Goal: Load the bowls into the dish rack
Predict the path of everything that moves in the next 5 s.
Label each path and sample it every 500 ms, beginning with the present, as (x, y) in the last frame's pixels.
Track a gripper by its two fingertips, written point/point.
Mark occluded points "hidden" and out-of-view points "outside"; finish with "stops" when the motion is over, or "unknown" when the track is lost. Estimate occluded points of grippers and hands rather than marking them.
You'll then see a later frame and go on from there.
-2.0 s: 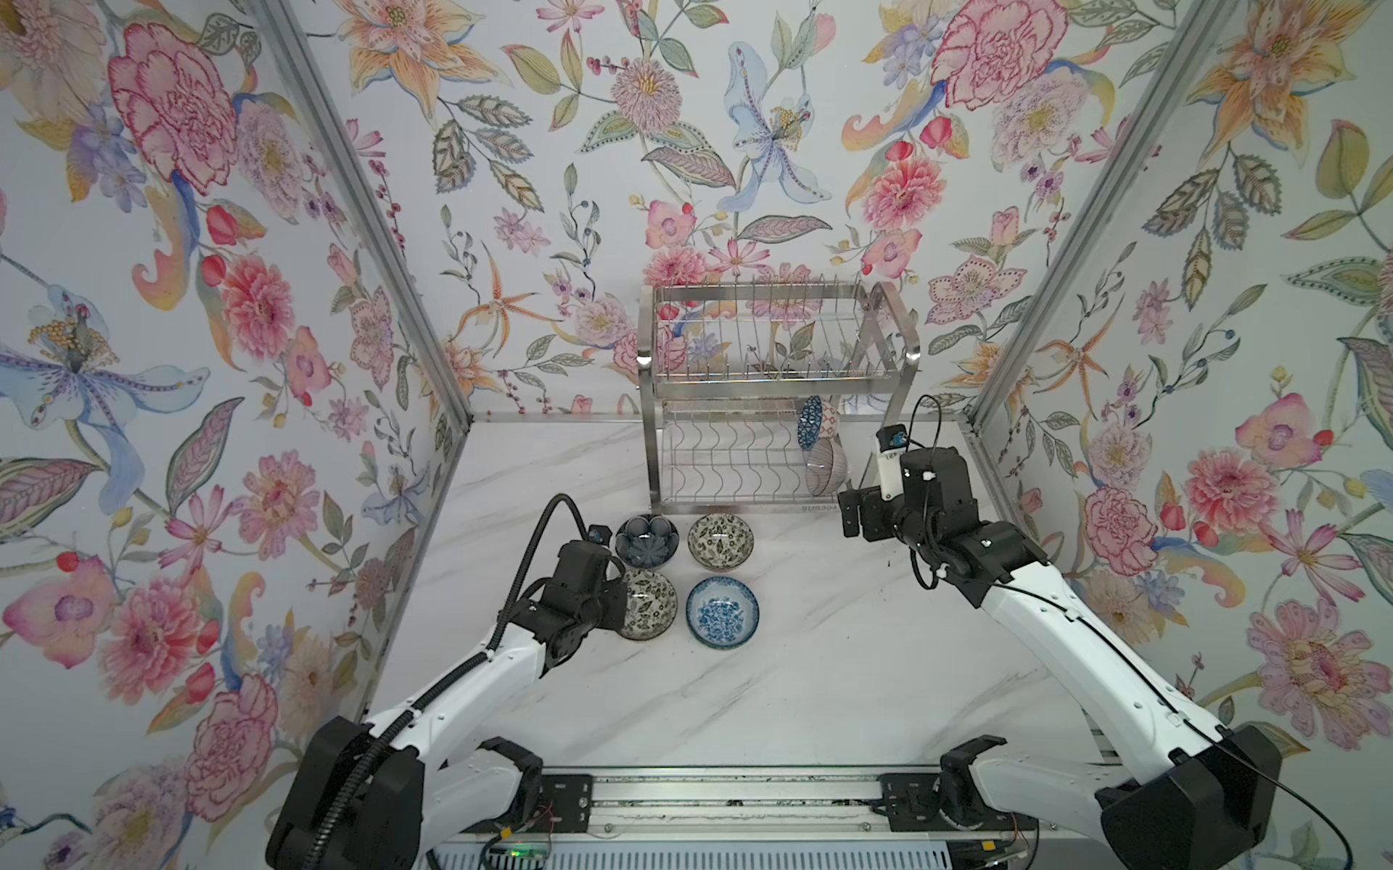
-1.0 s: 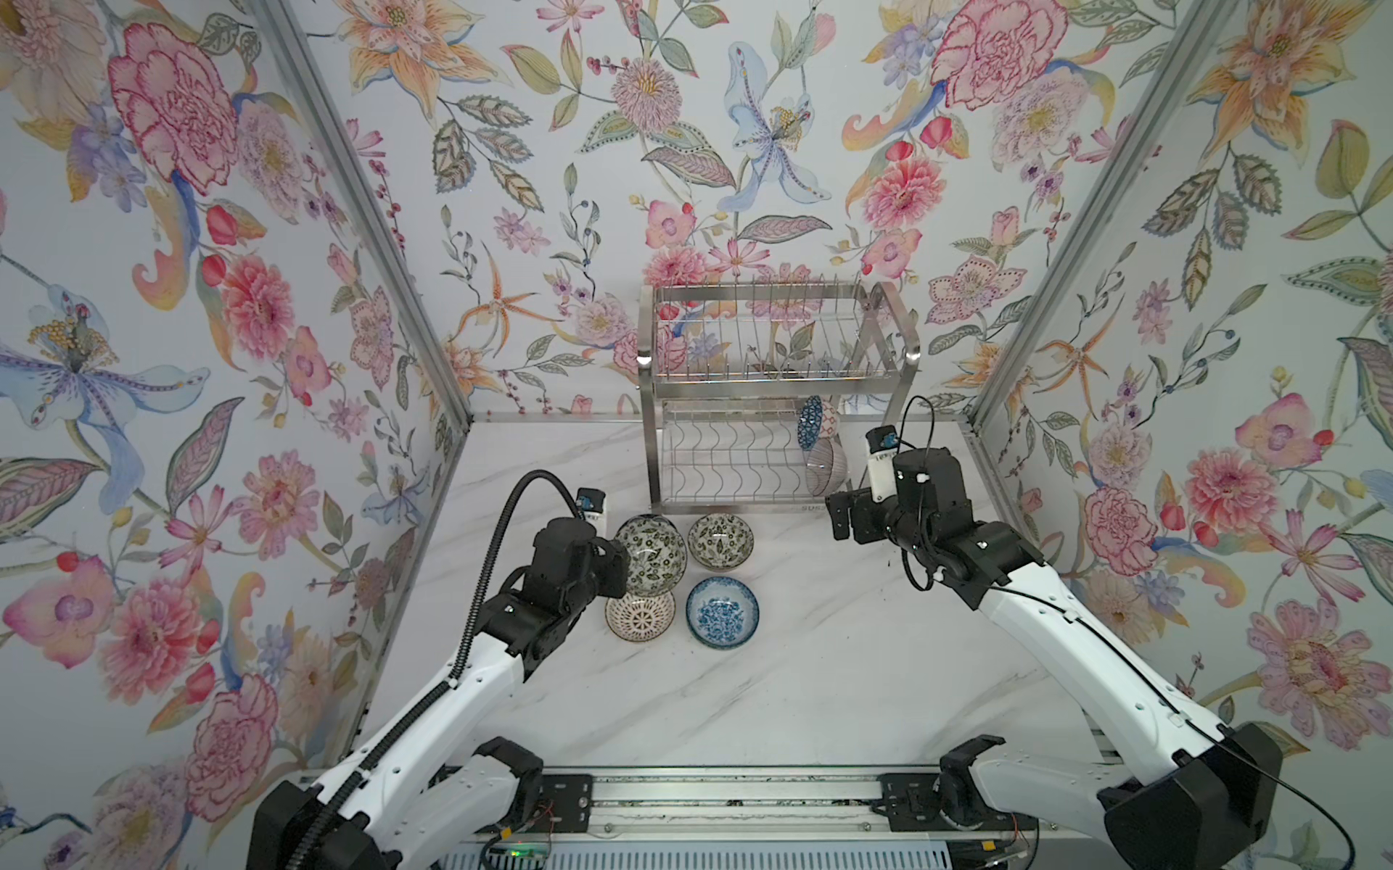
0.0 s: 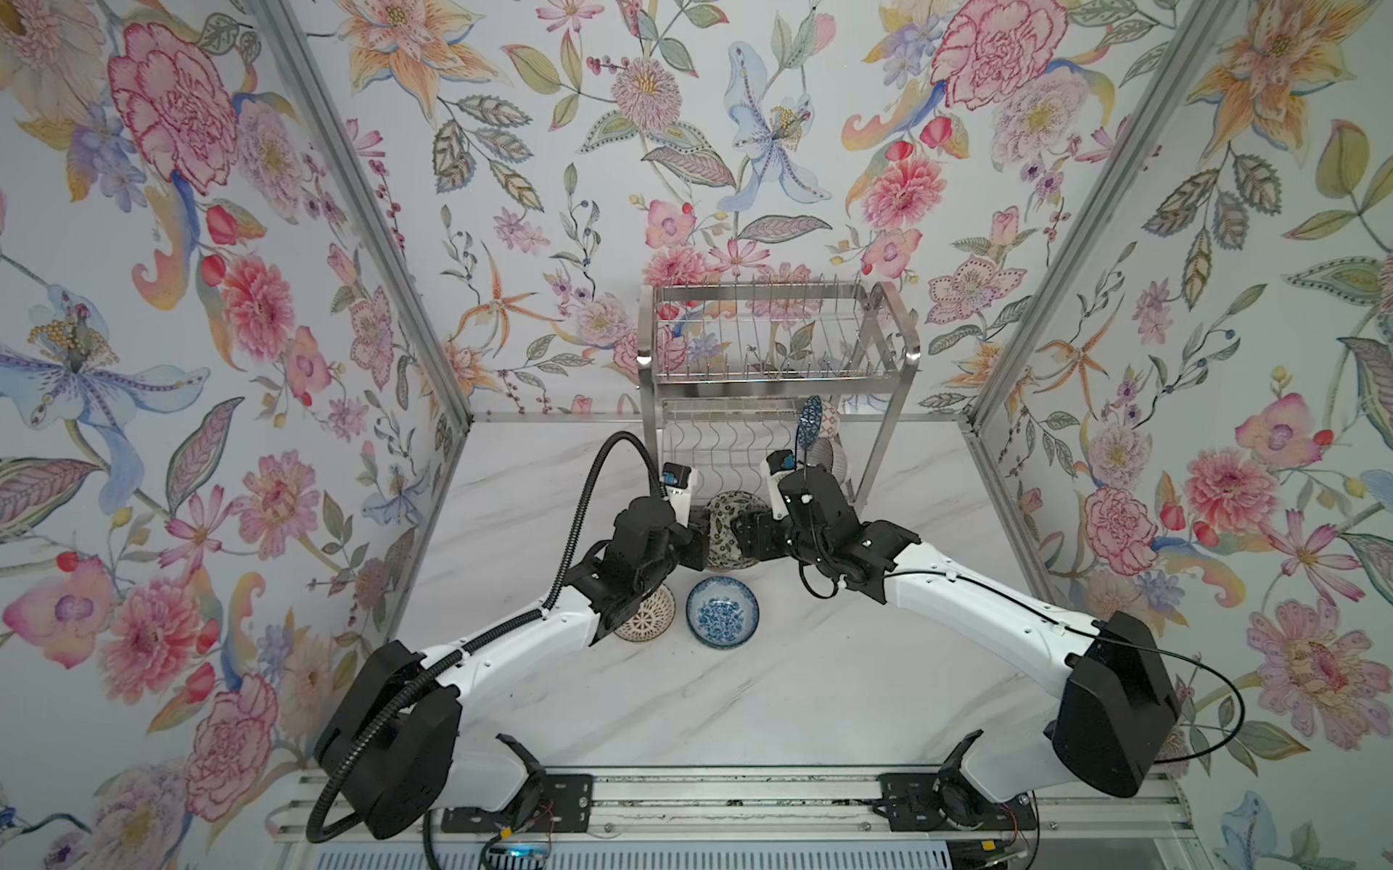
black-and-white leaf-patterned bowl: (729, 531) (731, 529) (736, 529) (766, 507) (777, 482) (784, 461) hidden hidden hidden hidden hidden
robot's left gripper: (707, 514)/(710, 515) (707, 513)/(710, 514) (685, 494)/(738, 511) (587, 475)/(648, 493) (553, 496)/(611, 511) stops
robot's right gripper: (732, 525)/(770, 519) (752, 522)/(757, 521) (760, 521)/(766, 520) (792, 493)/(798, 492) (802, 468)/(809, 465) (793, 442)/(797, 438) (786, 414)/(790, 411) (795, 401)/(799, 398) (792, 403)/(796, 400) (774, 412)/(795, 397) (751, 443)/(789, 415)

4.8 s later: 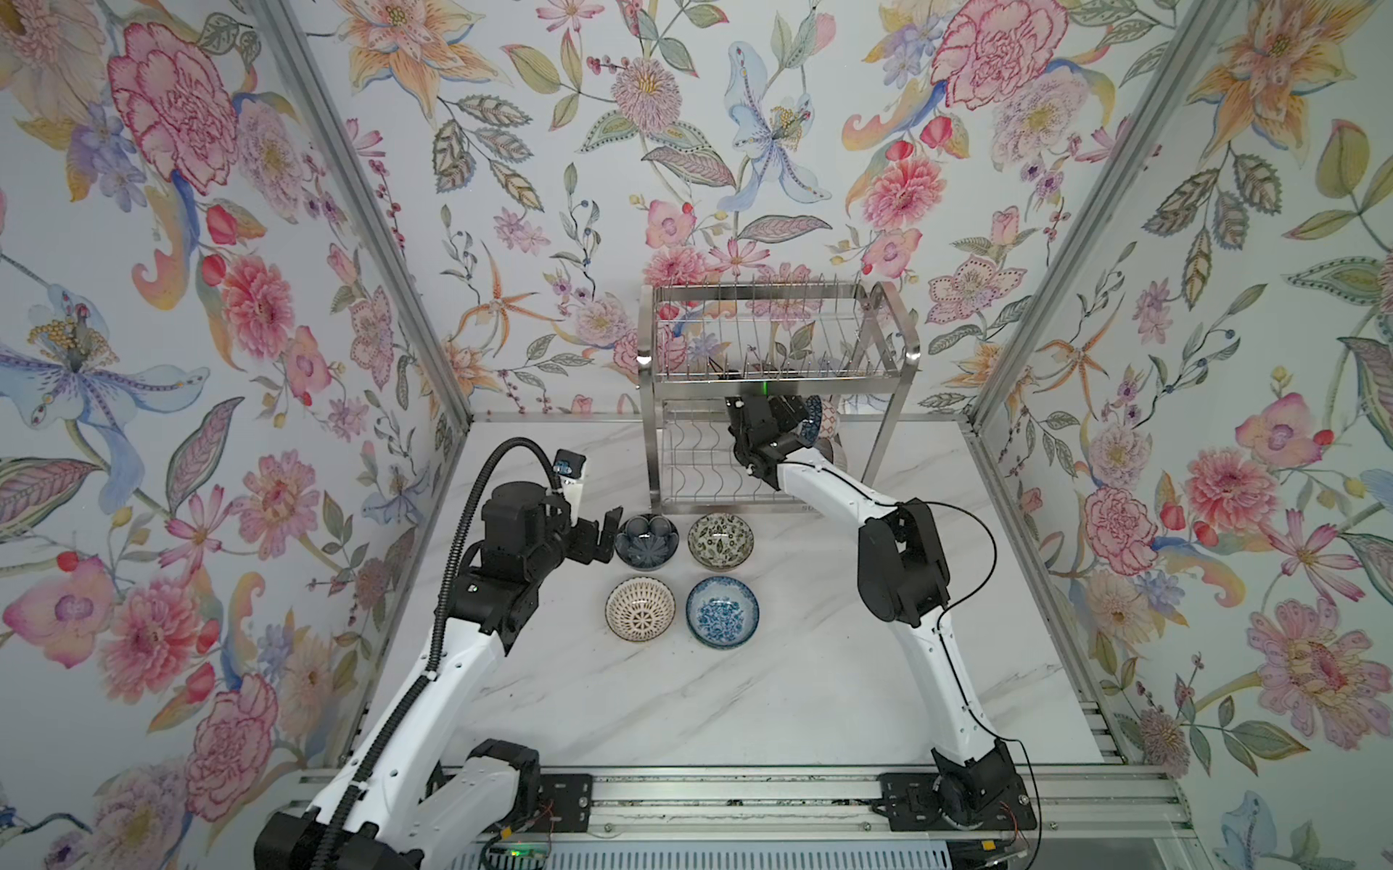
robot's left gripper: (562, 492)/(620, 511) (552, 498)/(612, 514) (597, 527)/(654, 547) (651, 555)/(702, 579) (678, 578)/(714, 595) (696, 583)/(709, 589) (699, 581)/(710, 586) (699, 582)/(708, 587) (698, 586)/(706, 590) stops
robot's right gripper: (757, 419)/(795, 392) (746, 488)/(787, 459) (785, 501)/(843, 473) (837, 514)/(898, 496) (837, 502)/(899, 482) (840, 529)/(899, 508) stops

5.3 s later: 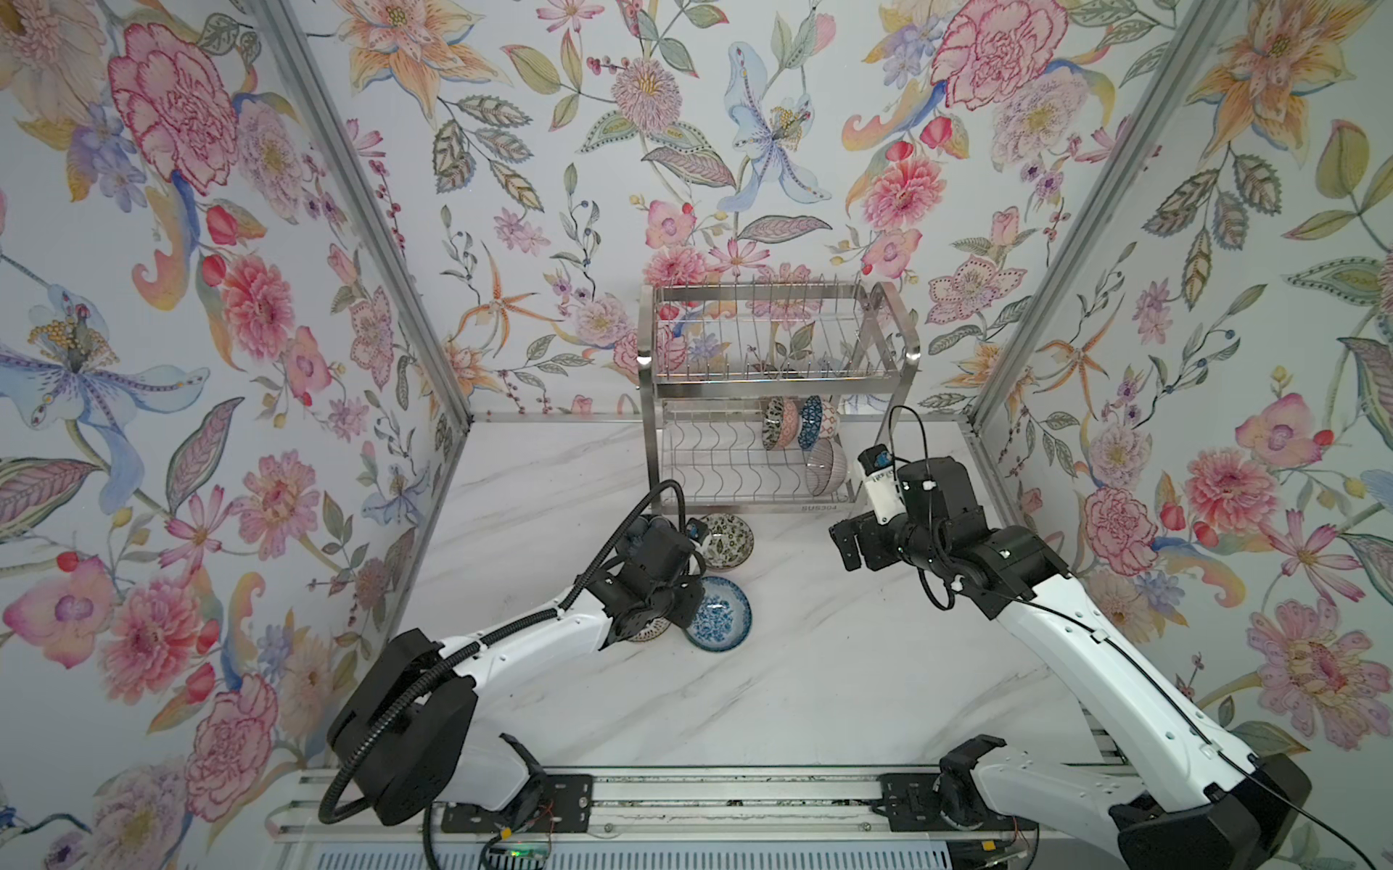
blue-and-white floral bowl: (716, 616) (716, 616) (716, 616) (716, 616) (727, 574) (738, 533) (741, 517) (741, 509) (763, 487) (785, 468) (784, 468)
robot's left gripper: (686, 585)/(696, 591) (683, 584)/(699, 593) (689, 592)/(693, 594) (690, 592)/(693, 593) (702, 565)/(705, 566) (704, 516)/(707, 517) (710, 502)/(713, 503) (709, 495)/(712, 495) (612, 449)/(673, 461) (530, 484)/(592, 496) (537, 487)/(597, 500)
robot's right gripper: (832, 532)/(889, 510) (832, 532)/(889, 510) (832, 532)/(889, 509) (832, 532)/(889, 509) (832, 530)/(889, 508) (780, 504)/(836, 491) (743, 501)/(780, 499) (756, 502)/(759, 502) (786, 485)/(791, 484) (816, 459)/(821, 457) (808, 451)/(812, 449)

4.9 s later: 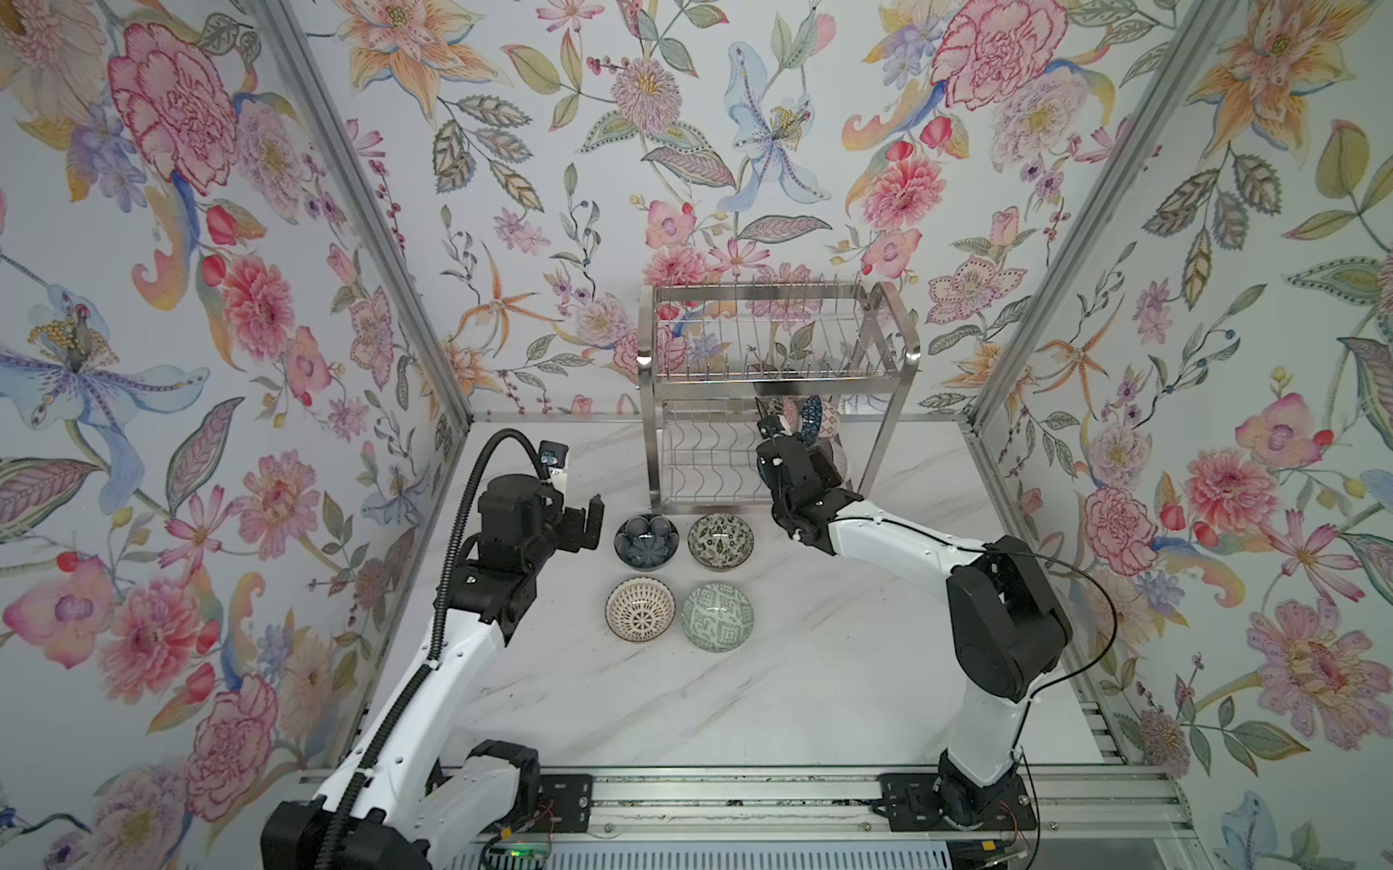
robot's left gripper: (537, 486)/(598, 499) (538, 486)/(599, 500) (540, 486)/(601, 501) (542, 486)/(603, 500) (543, 486)/(603, 501) (543, 486)/(603, 501) (548, 491)/(607, 505) (555, 501)/(613, 512) (570, 526)/(626, 531) (588, 533)/(639, 538) (600, 544)/(646, 548)
robot's right gripper: (810, 457)/(815, 454) (799, 443)/(802, 440) (807, 441)/(810, 439) (807, 443)/(810, 441) (801, 450)/(810, 444) (789, 452)/(822, 432) (749, 486)/(793, 455) (767, 495)/(820, 467) (809, 477)/(867, 462) (813, 484)/(871, 468) (815, 489)/(872, 472)

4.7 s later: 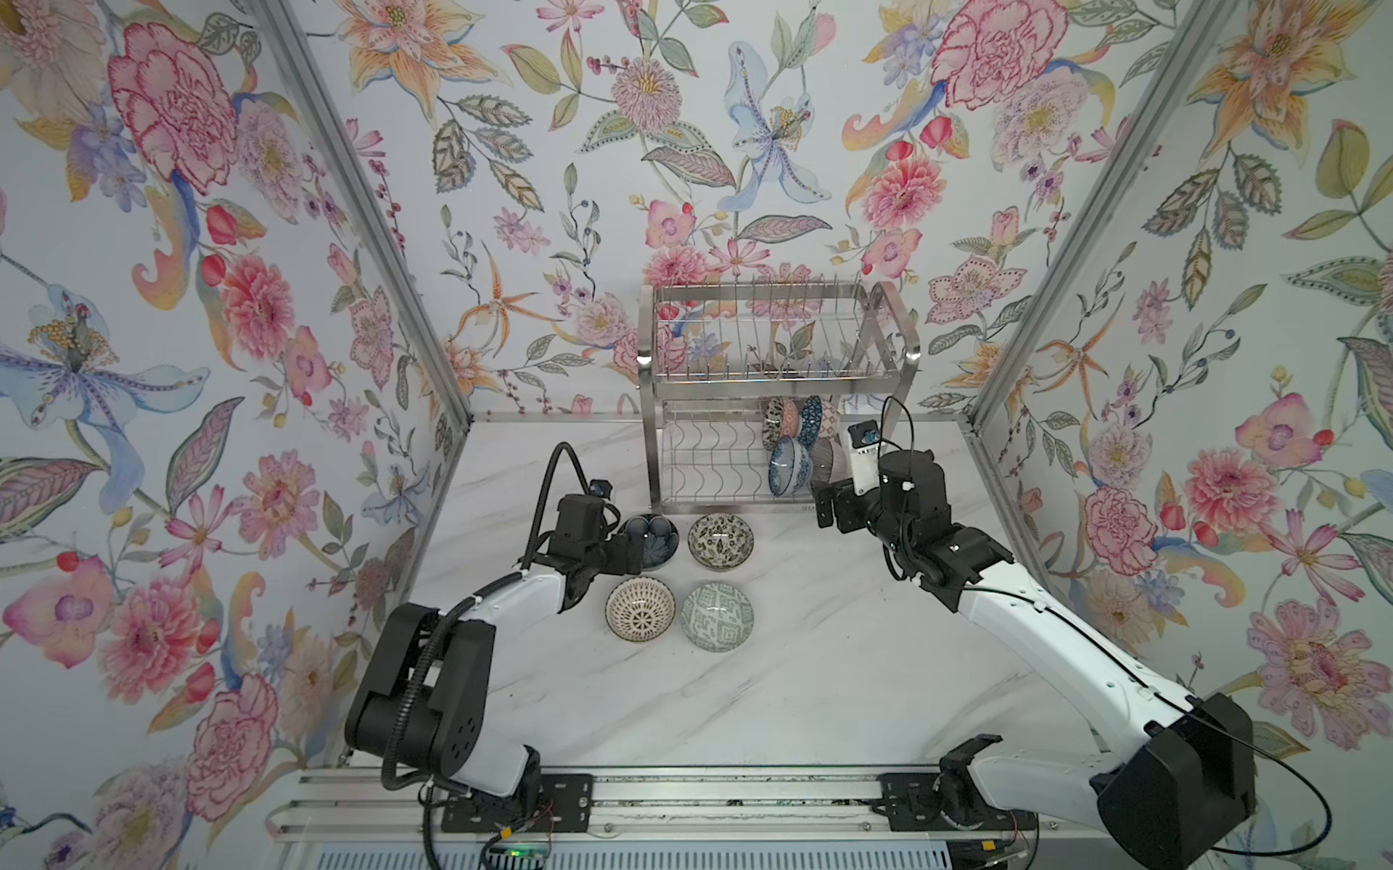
dark navy patterned bowl: (646, 542) (646, 542) (647, 541) (649, 536) (650, 532) (645, 524) (659, 501) (705, 510) (721, 506) (725, 505) (737, 501)
robot's left gripper: (593, 540)/(643, 544) (604, 538)/(644, 540) (615, 539)/(641, 541) (623, 535)/(634, 535) (626, 529)/(630, 529) (616, 517)/(620, 517) (637, 492)/(641, 492) (679, 498)/(683, 498) (694, 492)/(698, 493) (672, 469)/(719, 486) (548, 471)/(611, 486)
robot's right gripper: (814, 484)/(871, 468) (815, 489)/(873, 473) (818, 487)/(876, 472) (818, 489)/(876, 473) (819, 488)/(877, 473) (818, 489)/(876, 473) (769, 492)/(824, 470) (719, 501)/(773, 482) (724, 503)/(750, 498) (742, 495)/(747, 495) (768, 488)/(774, 487)

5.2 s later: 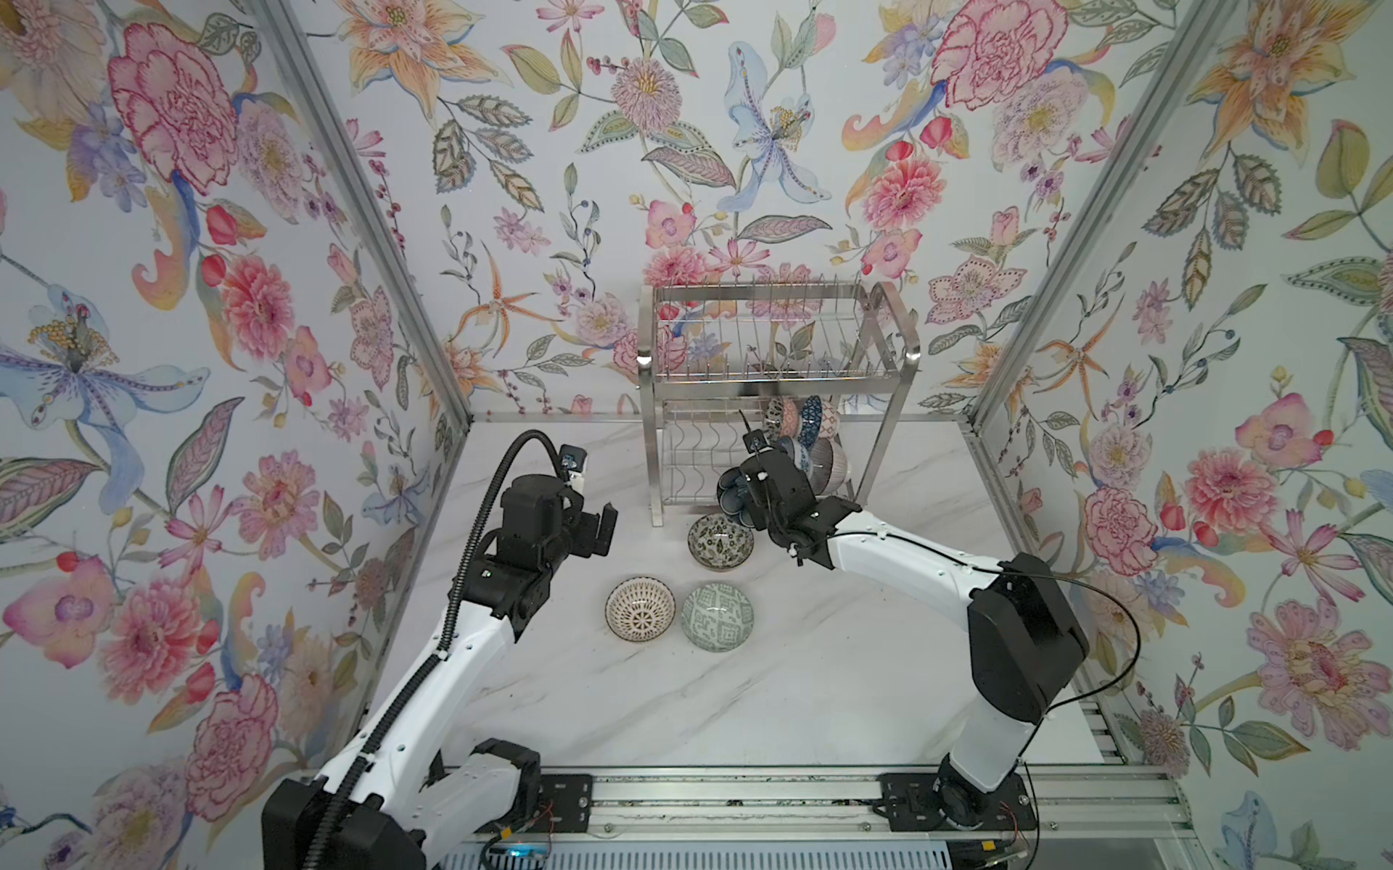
dark navy patterned bowl: (744, 498) hidden hidden hidden hidden hidden hidden (753, 422) stops
robot's left gripper: (548, 492)/(608, 507) (547, 492)/(607, 507) (546, 492)/(605, 507) (543, 492)/(602, 507) (542, 492)/(601, 507) (543, 492)/(602, 507) (542, 492)/(601, 507) (543, 492)/(602, 507) (545, 493)/(605, 507) (546, 493)/(605, 508) (587, 485)/(646, 505)
robot's right gripper: (771, 483)/(776, 481) (759, 456)/(764, 454) (756, 430)/(760, 428) (756, 406)/(759, 404) (756, 396)/(759, 394) (760, 404)/(763, 402) (749, 414)/(760, 408) (737, 419)/(764, 404) (734, 436)/(777, 412) (722, 482)/(768, 452) (778, 478)/(835, 454)

